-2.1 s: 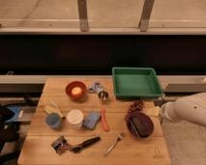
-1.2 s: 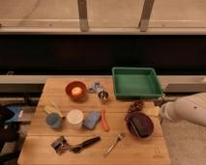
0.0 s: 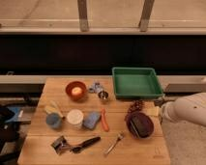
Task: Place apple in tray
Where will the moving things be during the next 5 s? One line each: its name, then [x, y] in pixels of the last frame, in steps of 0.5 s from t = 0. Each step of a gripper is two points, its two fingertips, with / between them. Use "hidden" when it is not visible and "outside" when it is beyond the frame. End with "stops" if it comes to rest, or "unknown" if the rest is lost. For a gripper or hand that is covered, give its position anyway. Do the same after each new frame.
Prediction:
robot's right gripper: [150, 112]/[174, 118] [140, 103]/[164, 106] [120, 94]/[141, 93] [99, 89]/[119, 85] [100, 89]/[120, 85] [99, 89]/[120, 84] [88, 84]/[107, 78] [72, 81]/[89, 74] [71, 81]/[88, 74] [69, 88]/[86, 81] [68, 90]/[85, 84]

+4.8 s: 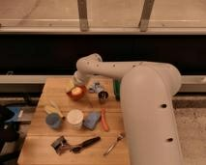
red-yellow apple: [77, 91] [77, 91] [77, 91] [77, 91] [76, 91] [76, 91] [76, 90] [75, 87] [77, 83] [93, 76] [103, 73]
robot's right gripper: [69, 89]/[86, 83] [68, 91]/[84, 85] [66, 92]/[82, 87] [67, 91]/[83, 87] [69, 90]/[85, 87] [70, 91]/[83, 89] [74, 91]/[77, 90] [74, 85]/[75, 84] [79, 79]/[80, 79] [94, 74]/[95, 74] [106, 72]/[107, 72]

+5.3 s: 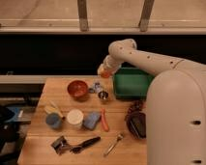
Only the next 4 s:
red-yellow apple: [105, 73] [108, 73] [118, 78] [124, 82] [127, 86] [127, 87] [125, 87] [124, 87] [123, 87]
robot's right gripper: [106, 72]/[108, 72] [110, 72]/[111, 72] [124, 74]/[125, 75] [125, 82]/[126, 82] [126, 84]/[131, 85] [123, 84]/[136, 87] [120, 83]/[135, 88] [119, 80]/[135, 85] [123, 71]/[141, 76]

